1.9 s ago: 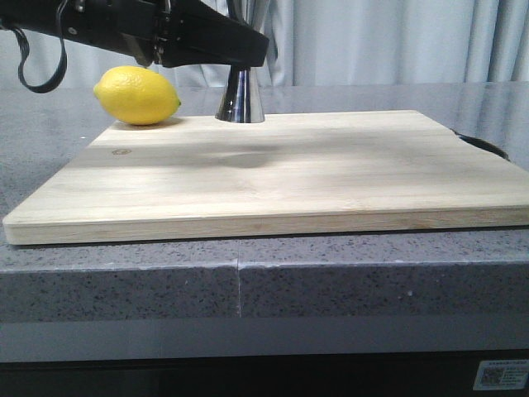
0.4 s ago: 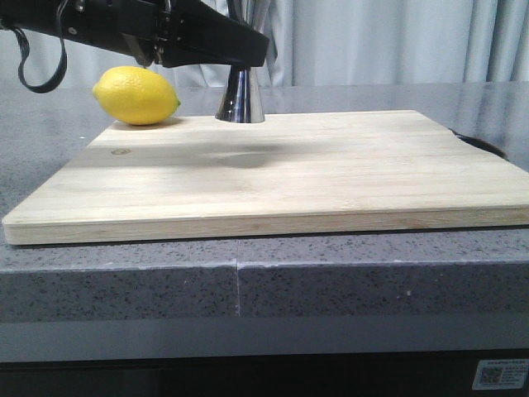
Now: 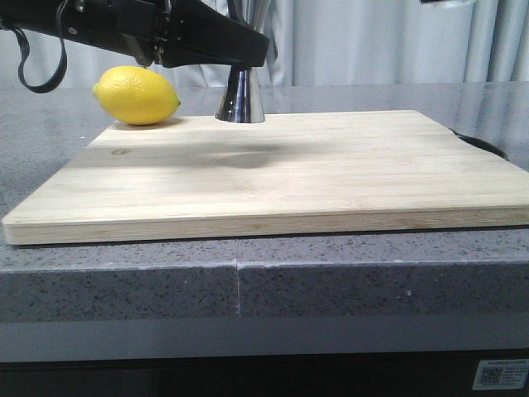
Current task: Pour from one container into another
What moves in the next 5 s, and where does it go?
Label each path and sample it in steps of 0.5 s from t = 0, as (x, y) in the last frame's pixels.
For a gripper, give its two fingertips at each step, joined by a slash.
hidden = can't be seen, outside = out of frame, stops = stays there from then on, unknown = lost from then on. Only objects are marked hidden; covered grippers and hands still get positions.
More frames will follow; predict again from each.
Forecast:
small clear glass beaker: (450, 2) (428, 32) (412, 93) (407, 101) (406, 102) (406, 102) (407, 102) (407, 101) (407, 101) (406, 101) (402, 101)
robot's right gripper: outside (395, 48)/(416, 42) (381, 107)/(400, 102) (376, 117)/(394, 112) (375, 117)/(394, 111) (376, 117)/(395, 112) (376, 124)/(398, 117) (374, 123)/(403, 115) (378, 102)/(408, 97) (380, 86)/(411, 83) (353, 57)/(384, 52)

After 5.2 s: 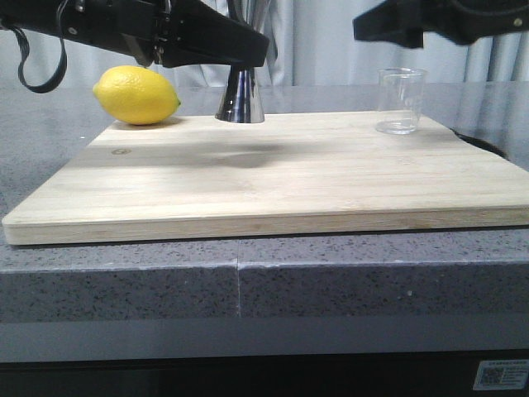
steel double-cone jigger: (244, 55) (231, 52) (219, 50) (215, 53) (214, 56) (213, 60) (211, 65) (207, 71) (206, 80) stops
robot's left gripper: (266, 54)/(266, 54) (266, 54)/(266, 54) (251, 52)/(251, 53) (230, 37)/(231, 37) (232, 50)/(234, 50) (233, 67)/(235, 67) (231, 75)/(232, 76) (228, 79)/(229, 80) (226, 90)/(228, 91) stops
robot's right gripper: (359, 27)/(392, 21) outside outside outside outside outside outside outside outside outside outside

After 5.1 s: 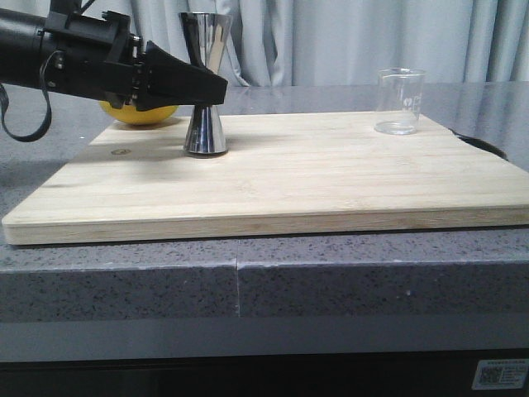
robot's left gripper: (226, 90)/(227, 91) (226, 89)/(227, 92) (226, 89)/(227, 92) (226, 89)/(227, 92) (226, 89)/(227, 92) (226, 89)/(227, 93) (225, 88)/(227, 93) (225, 87)/(227, 95) (221, 86)/(223, 93) (195, 70)/(197, 73) (189, 82)/(189, 83)

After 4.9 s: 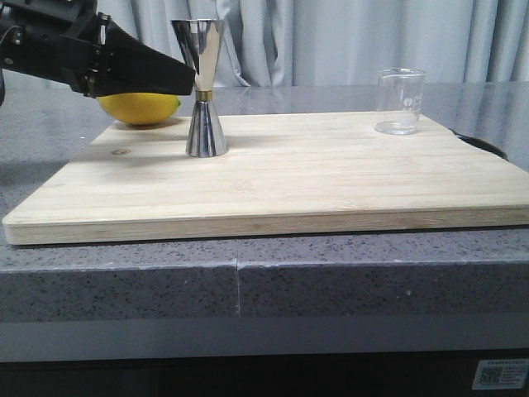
robot's left gripper: (193, 82)/(193, 84) (147, 27)/(147, 24) outside outside outside outside outside outside outside outside outside

